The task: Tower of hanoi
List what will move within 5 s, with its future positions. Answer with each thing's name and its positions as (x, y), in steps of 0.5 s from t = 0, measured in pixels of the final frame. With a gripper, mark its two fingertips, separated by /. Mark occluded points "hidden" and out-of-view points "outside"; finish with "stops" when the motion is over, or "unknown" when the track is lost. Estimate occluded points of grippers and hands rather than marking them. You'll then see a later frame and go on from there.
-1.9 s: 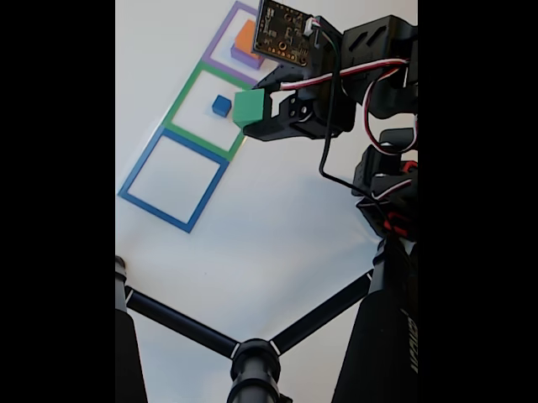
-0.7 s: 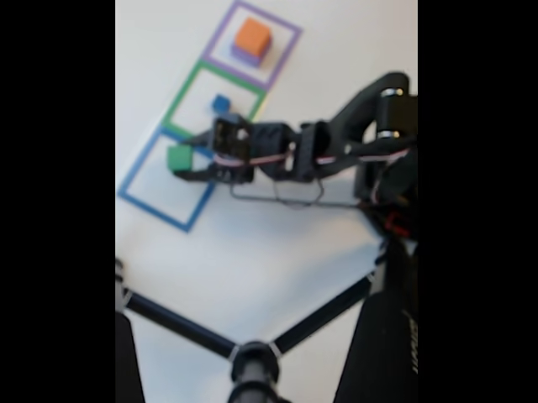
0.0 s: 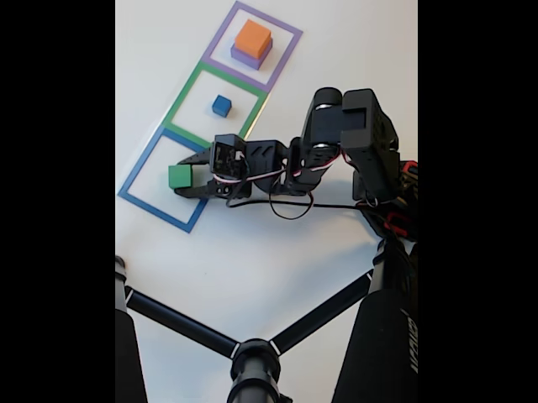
black robot gripper: (177, 164)/(175, 191) (178, 165)/(176, 202) (180, 137)/(177, 165) (241, 88)/(238, 101) (282, 63)/(274, 78) (263, 65)/(242, 100) (244, 69)/(219, 114) (237, 74)/(213, 121) (231, 84)/(208, 129) (225, 89)/(205, 133) (223, 91)/(208, 120)

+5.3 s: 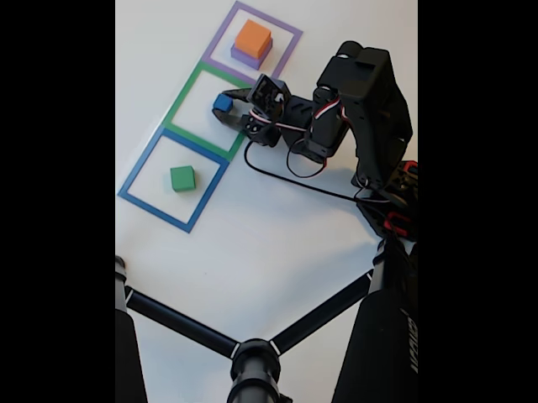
small blue cube: (223, 103) (225, 102) (223, 84) (224, 76) (238, 110) (211, 148) (174, 166) (175, 172) (177, 174) stops
black robot gripper: (222, 92)/(213, 111) (224, 92)/(216, 109) (224, 74)/(213, 95) (225, 64)/(215, 90) (235, 96)/(229, 127) (206, 135)/(203, 162) (168, 156)/(166, 178) (169, 162)/(168, 183) (171, 164)/(170, 185) (171, 163)/(169, 195) (179, 142)/(176, 169)

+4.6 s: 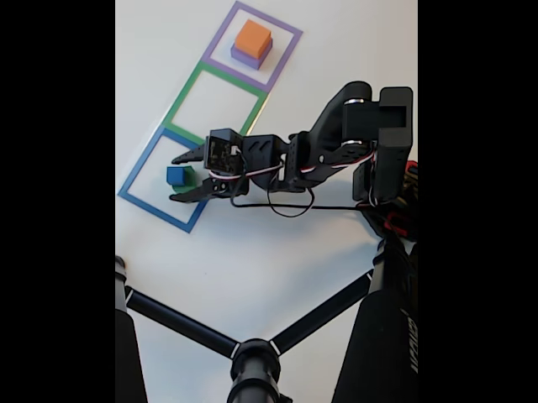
black robot gripper: (171, 163)/(169, 197) (181, 136)/(178, 162) (204, 105)/(201, 122) (284, 54)/(278, 65) (314, 20)/(304, 32) (321, 12)/(300, 30) (293, 3)/(252, 39) (279, 0)/(230, 39) (275, 4)/(227, 43) (274, 10)/(228, 52) (272, 16)/(228, 59)

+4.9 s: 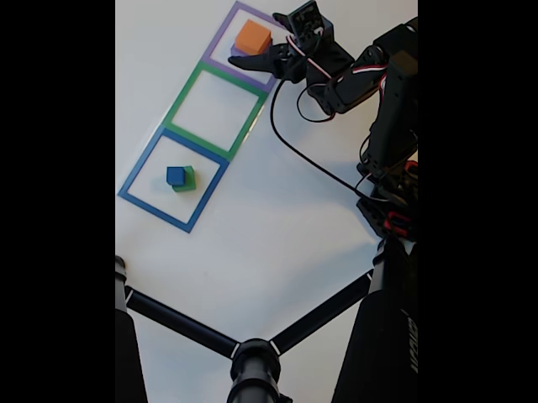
orange cube: (253, 39) (253, 39) (253, 39) (252, 38) (249, 37) (261, 41) (283, 50) (296, 67) (271, 85) (237, 100) (228, 98)
black robot gripper: (273, 15)/(228, 60) (268, 20)/(228, 57) (263, 23)/(230, 52) (260, 24)/(233, 46) (257, 23)/(231, 45) (270, 25)/(244, 53) (294, 29)/(267, 68) (302, 43)/(278, 87) (276, 64)/(257, 104) (241, 83)/(224, 114) (230, 80)/(213, 109)

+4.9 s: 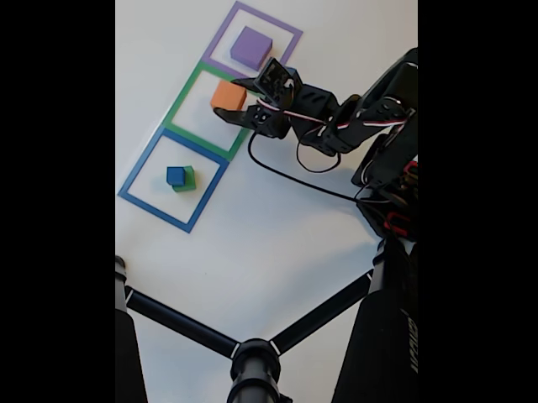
orange cube: (229, 97) (227, 101) (225, 105) stops
black robot gripper: (231, 81)/(214, 110) (227, 75)/(208, 104) (222, 69)/(203, 99) (218, 62)/(198, 93) (245, 75)/(235, 96) (271, 89)/(268, 101) (280, 101)/(279, 115) (266, 118)/(265, 134) (240, 129)/(238, 155) (212, 134)/(211, 175) (185, 138)/(184, 194)

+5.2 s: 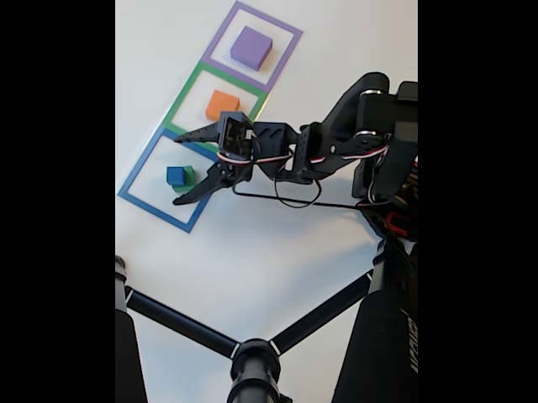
small blue cube: (176, 176) (176, 176) (176, 176) (176, 176) (176, 175) (178, 163) (184, 139) (245, 73) (271, 42) (285, 23) (282, 14)
black robot gripper: (174, 140)/(173, 202) (170, 152)/(172, 213) (170, 158)/(172, 213) (170, 162)/(169, 200) (170, 163)/(168, 188) (173, 154)/(171, 175) (180, 128)/(176, 152) (247, 61)/(235, 89) (275, 31)/(259, 57) (289, 13)/(272, 35) (287, 5)/(270, 24)

